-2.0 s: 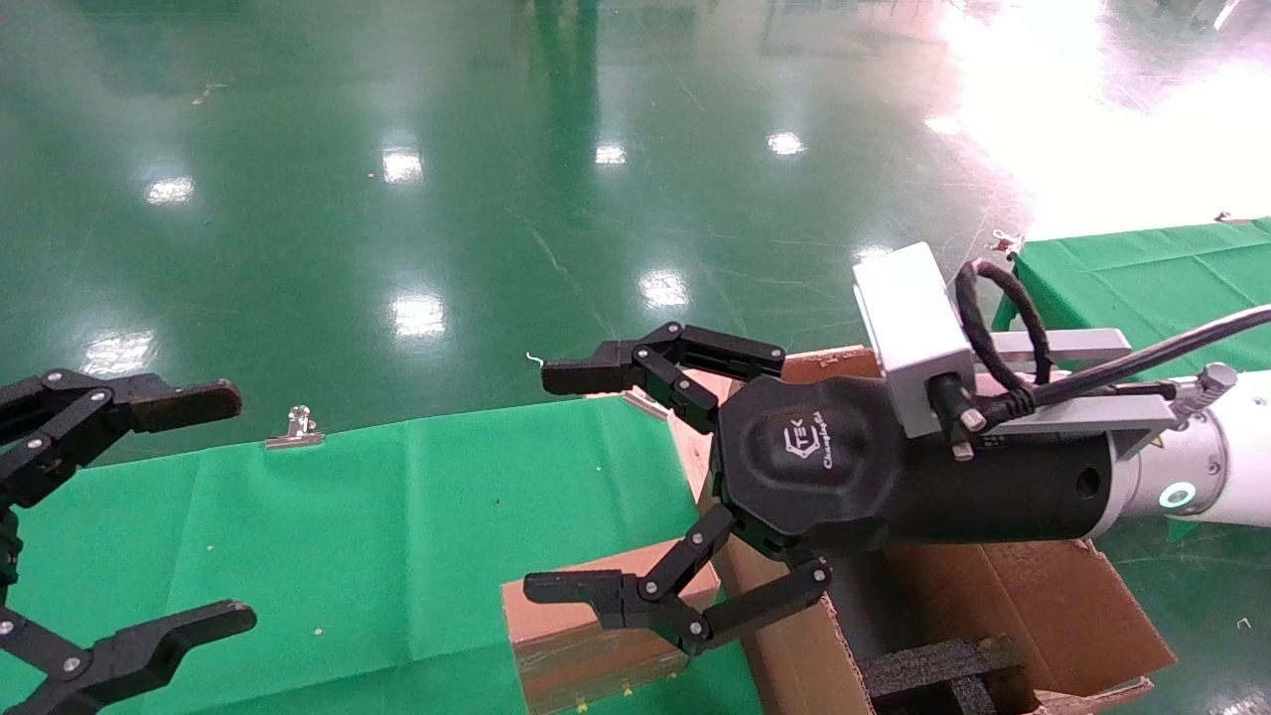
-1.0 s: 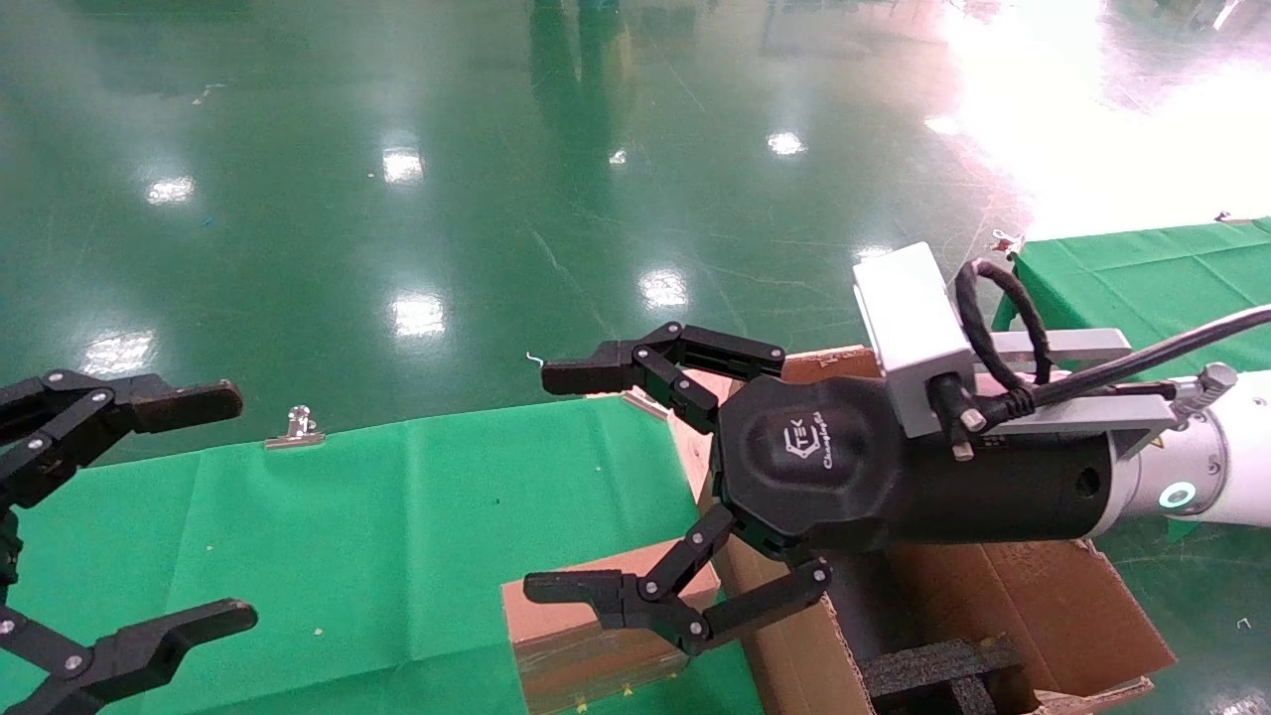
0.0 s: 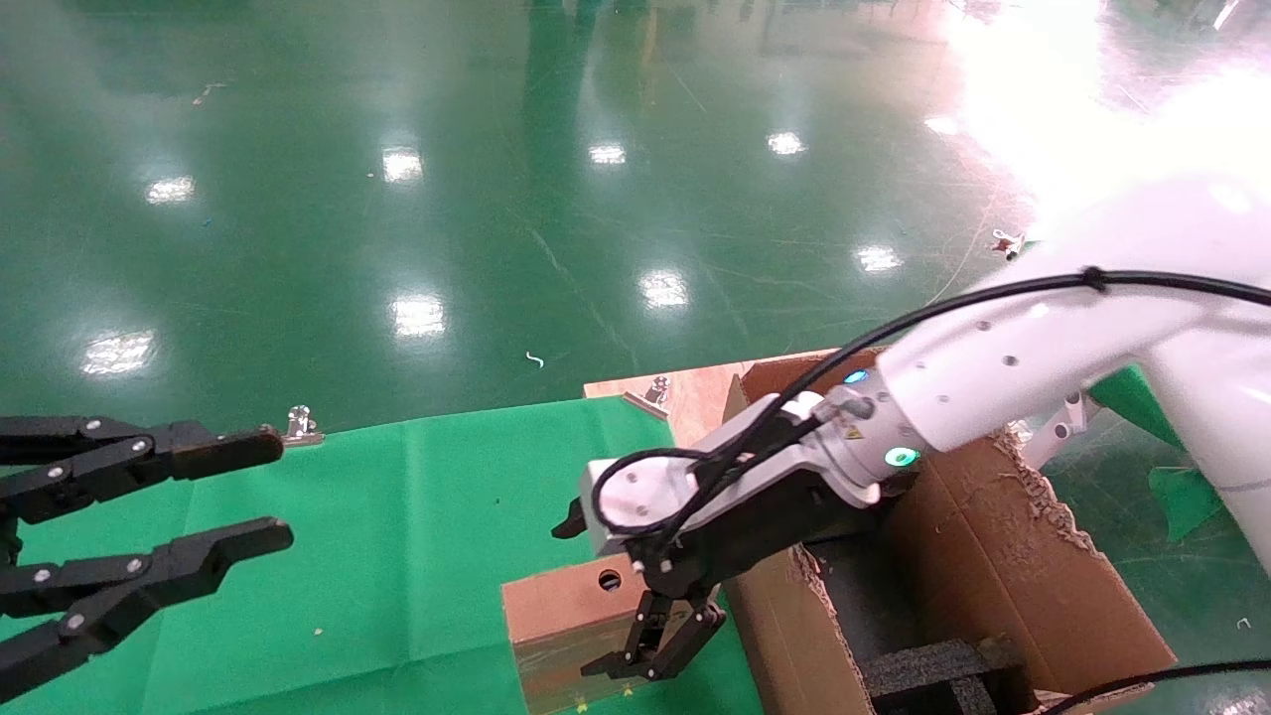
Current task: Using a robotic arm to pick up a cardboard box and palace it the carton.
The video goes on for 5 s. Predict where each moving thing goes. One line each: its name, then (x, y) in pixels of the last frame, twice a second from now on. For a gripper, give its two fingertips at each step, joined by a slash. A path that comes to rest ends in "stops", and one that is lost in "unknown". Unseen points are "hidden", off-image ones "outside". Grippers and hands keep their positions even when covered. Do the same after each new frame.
small brown cardboard box: (606, 628) (606, 628) (606, 628) (608, 630) (612, 632) (600, 571) (565, 416) (626, 371) (886, 371) (979, 445) (983, 474)
left gripper: (282, 449)/(290, 532) (285, 470)/(290, 504) (284, 459)/(292, 521) (269, 438)/(279, 556) (250, 416)/(264, 593) (238, 403)/(254, 615) stops
right gripper: (554, 534)/(582, 669) (589, 547)/(625, 668) (591, 560)/(629, 674) (591, 569)/(621, 663) (593, 578)/(613, 648) (582, 518)/(595, 576) (554, 353)/(563, 417) (614, 302)/(620, 365) (868, 310)/(868, 367) (975, 375)/(967, 429) (993, 404)/(972, 450)

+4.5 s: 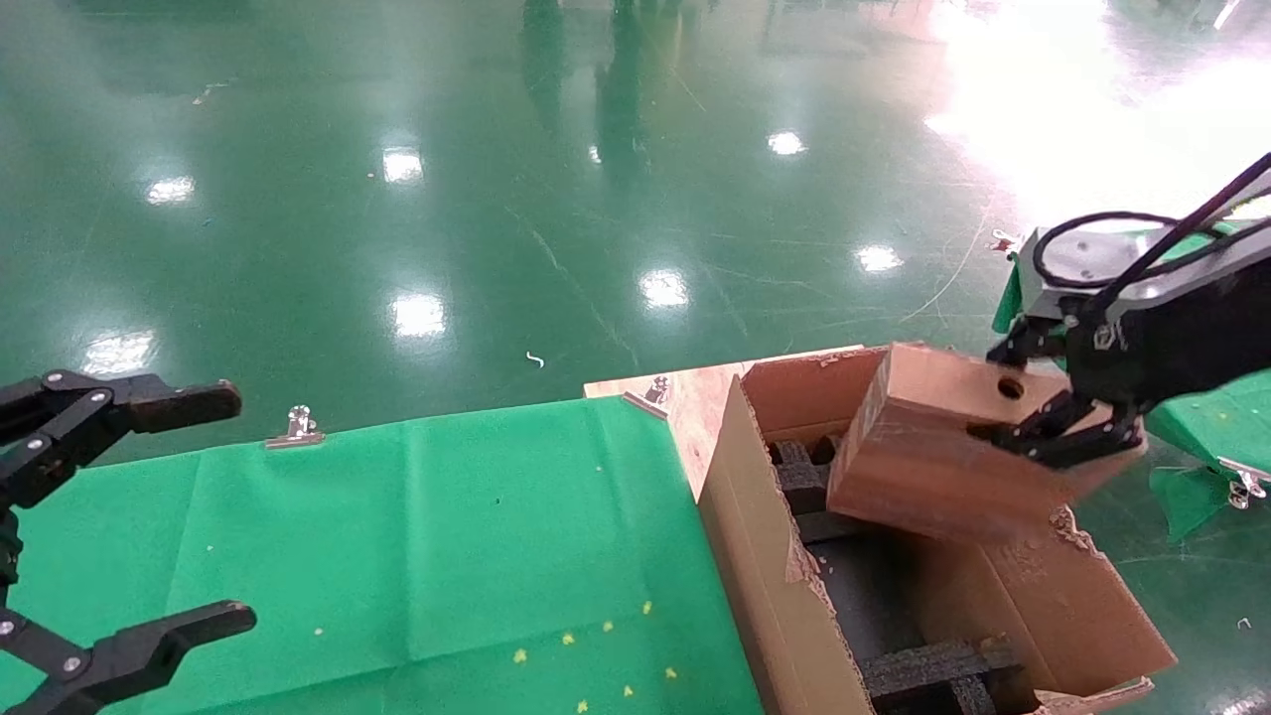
small brown cardboard box: (979, 445) (983, 474) (986, 503) (988, 524) (995, 520) (1021, 530) (1017, 524) (1011, 508) (991, 527) (974, 540) (966, 550)
right gripper: (975, 375)/(967, 429) (993, 404)/(972, 450) (1011, 434)/(977, 470) (1022, 455)/(980, 484) (1024, 456)/(984, 481) (1049, 469)/(1007, 491) (1039, 457)/(993, 479) (1033, 449)/(987, 469) (1008, 474)/(962, 495) (987, 499)/(941, 521) (975, 519)/(929, 540)

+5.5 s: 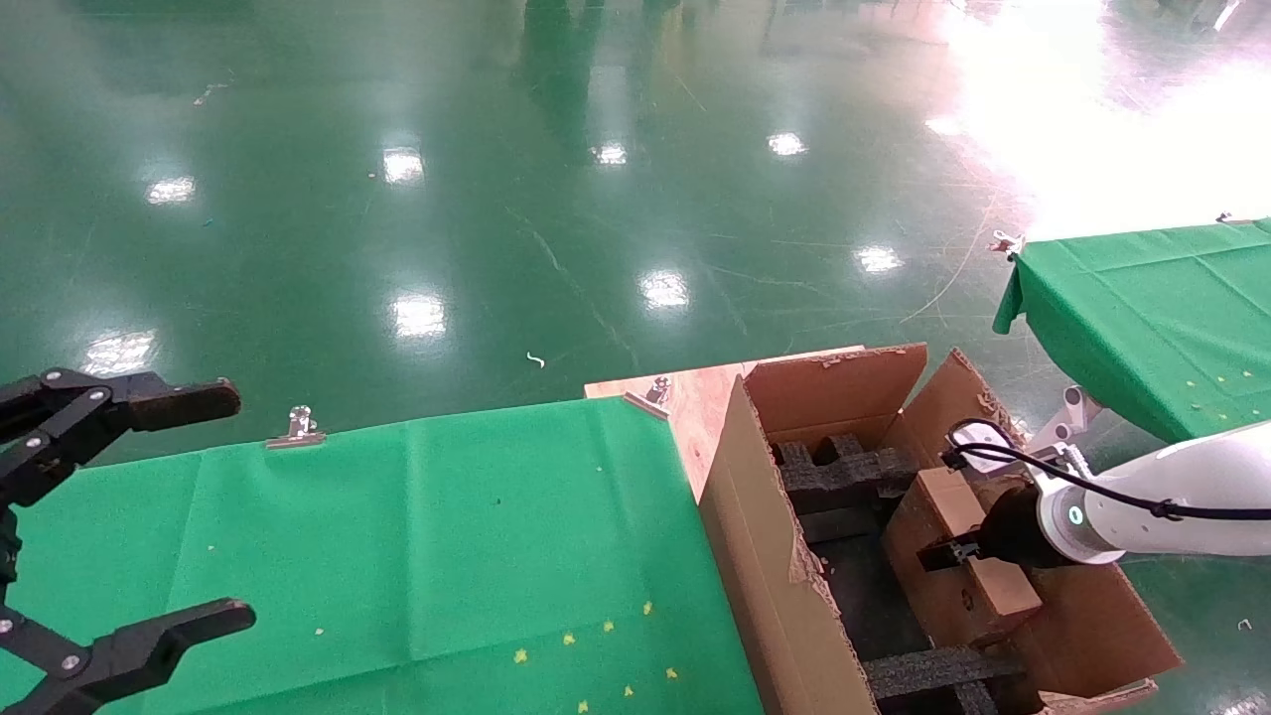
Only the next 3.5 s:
small brown cardboard box: (959, 560) (947, 566) (934, 573) (927, 576) stops
right gripper: (965, 536)/(919, 558) (979, 527)/(922, 555) (992, 518)/(925, 553) (941, 432)/(870, 476) (873, 327)/(800, 381) (826, 322)/(749, 369) (725, 350)/(657, 413) (635, 381)/(578, 469)

